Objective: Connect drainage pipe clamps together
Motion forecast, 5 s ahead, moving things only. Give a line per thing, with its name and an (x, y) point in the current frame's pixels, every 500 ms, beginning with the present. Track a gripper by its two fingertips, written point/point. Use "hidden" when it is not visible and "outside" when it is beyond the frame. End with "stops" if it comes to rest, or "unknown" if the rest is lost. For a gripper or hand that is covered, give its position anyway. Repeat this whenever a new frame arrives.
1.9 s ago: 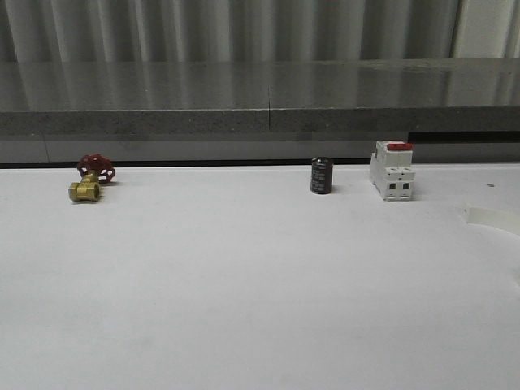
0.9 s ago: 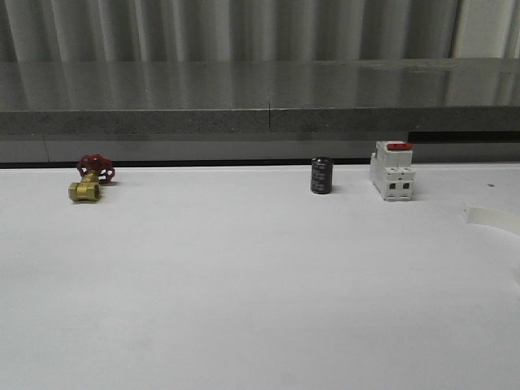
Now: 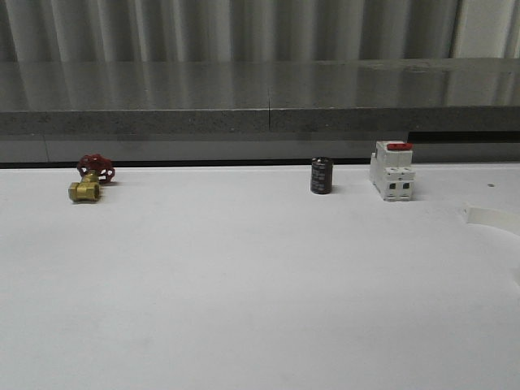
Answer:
white half-ring pipe clamp: hidden hidden hidden hidden hidden hidden hidden hidden (8, 151) (66, 176) (144, 212)
robot's left gripper: outside outside outside outside outside outside outside outside outside (11, 187)/(26, 186) (117, 225)/(131, 226)

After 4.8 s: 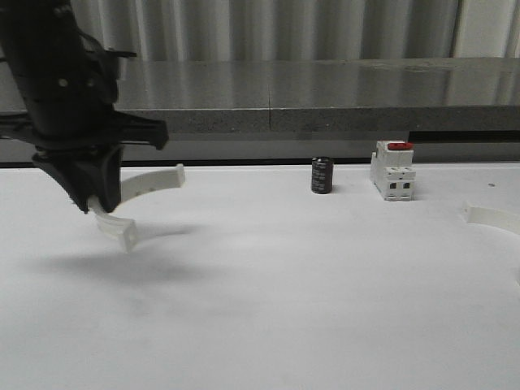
white half-ring pipe clamp: (132, 205) (165, 226) (197, 248) (200, 260) (201, 265) stops
robot's left gripper: (90, 205)/(104, 206) (143, 231)/(156, 231) (163, 252)/(176, 251) (161, 263)/(182, 262) (141, 247)/(198, 246) (71, 116)/(132, 120) outside outside outside outside outside

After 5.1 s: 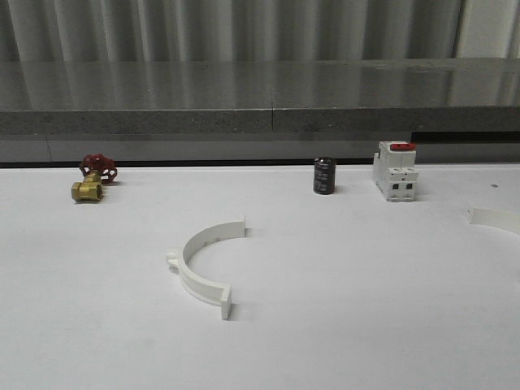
white half-ring pipe clamp: (507, 237) (507, 237) (507, 237) (507, 237) (507, 237) (507, 237) (507, 237) (507, 237) (501, 231) (492, 223) (414, 190)
robot's right gripper: outside outside outside outside outside outside outside outside outside outside (442, 196)/(462, 197)

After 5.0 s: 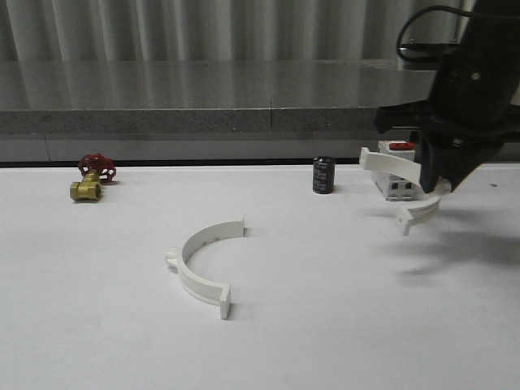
white half-ring pipe clamp: (409, 188) (344, 193) (305, 227) (287, 240) (285, 239) (282, 239) (279, 244) (272, 255) (268, 264) stops
robot's right gripper: (438, 195)/(458, 196) (369, 194)/(389, 195) (332, 230)/(351, 231) (315, 235)/(335, 237) (312, 236)/(332, 237) (309, 233)/(329, 235) (305, 253)/(325, 254) (297, 256)/(316, 258) (293, 256)/(319, 259) (299, 248)/(341, 249) (313, 124)/(356, 123)

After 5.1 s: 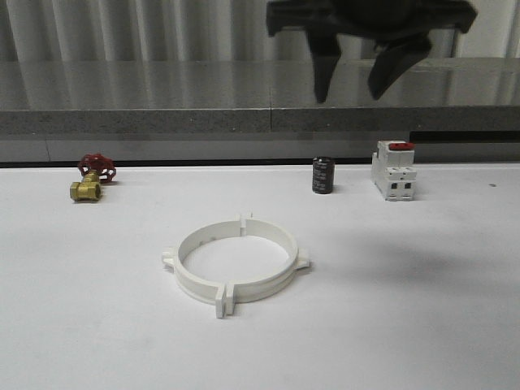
robot's right gripper: (334, 97)/(380, 96) outside outside outside outside outside outside outside outside stops

